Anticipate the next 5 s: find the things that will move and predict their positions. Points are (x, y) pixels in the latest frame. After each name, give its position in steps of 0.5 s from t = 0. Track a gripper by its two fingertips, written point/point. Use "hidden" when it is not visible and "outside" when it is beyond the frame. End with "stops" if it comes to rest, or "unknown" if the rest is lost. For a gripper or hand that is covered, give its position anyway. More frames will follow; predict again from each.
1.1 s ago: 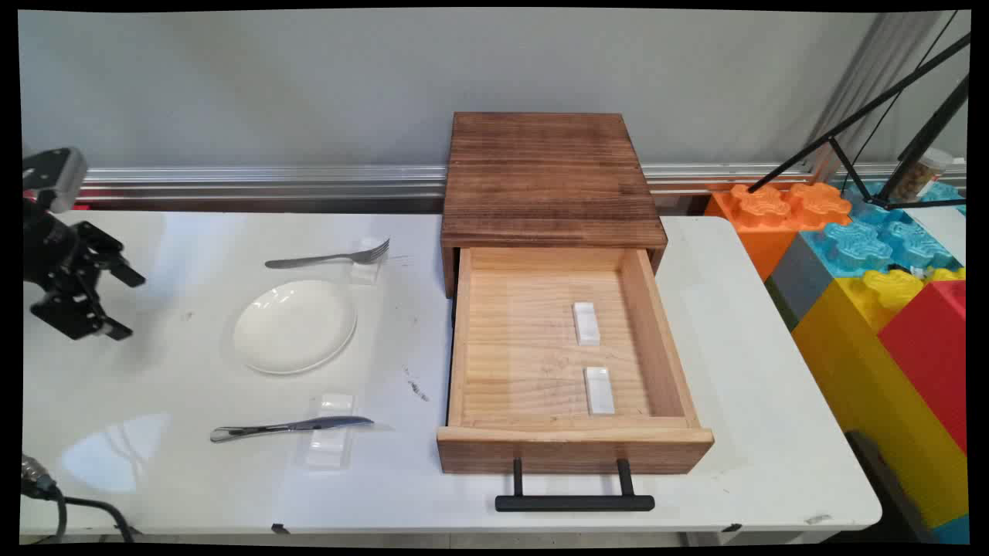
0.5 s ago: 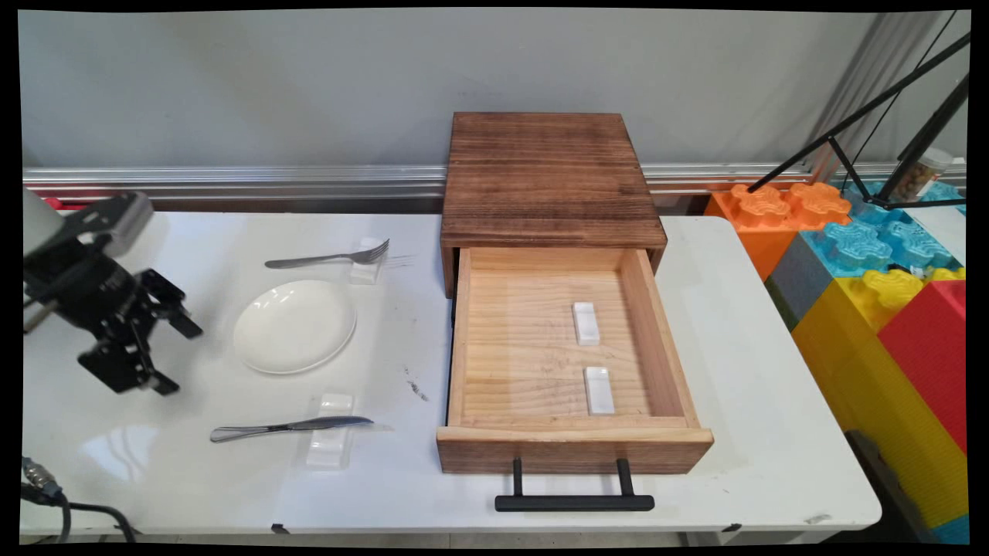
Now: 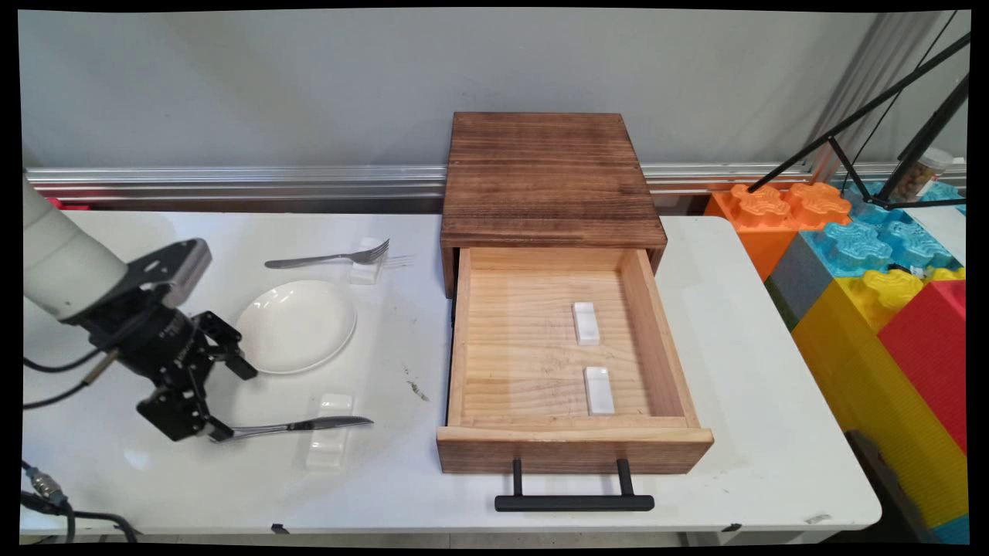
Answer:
metal table knife: (292, 426) (292, 426) (292, 426) (292, 426) (292, 426) (292, 426) (291, 425) (290, 415) (301, 388) (313, 362) (353, 343)
black robot gripper: (253, 375)/(230, 436) (270, 383)/(249, 444) (287, 391)/(268, 453) (295, 395)/(276, 457) (301, 397)/(285, 455) (305, 411)/(296, 443) (300, 422)/(299, 434) (299, 412)/(297, 424) (311, 385)/(309, 398) (322, 359)/(321, 372) (361, 340)/(360, 354)

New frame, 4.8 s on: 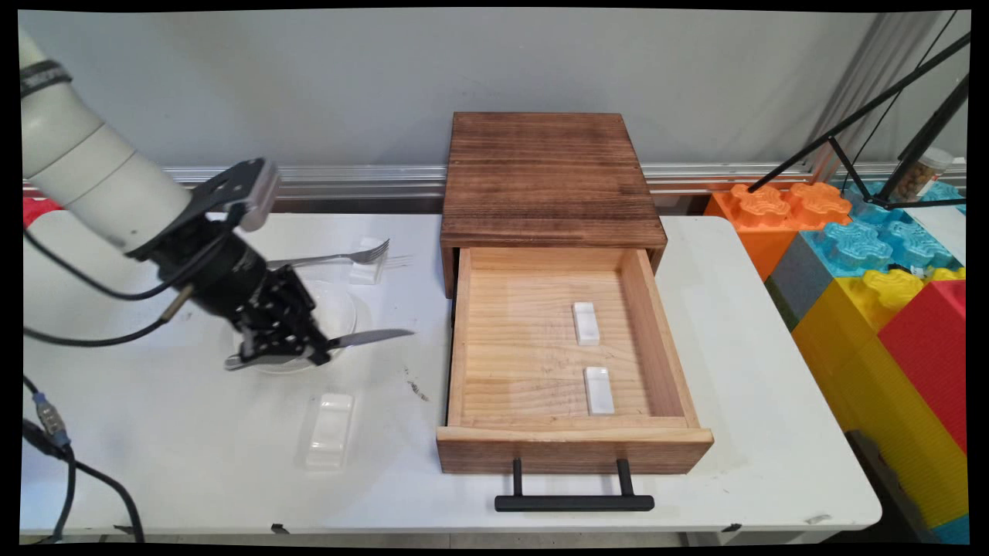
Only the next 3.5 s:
metal table knife: (320, 346) (402, 338) (485, 329) (546, 333) (571, 351) (575, 367) (572, 378) (569, 390)
black robot gripper: (329, 343)/(328, 357) (408, 335)/(408, 349) (488, 326)/(489, 341) (548, 330)/(551, 344) (573, 348)/(576, 362) (577, 365)/(580, 379) (574, 378)/(578, 392) (572, 391)/(577, 405)

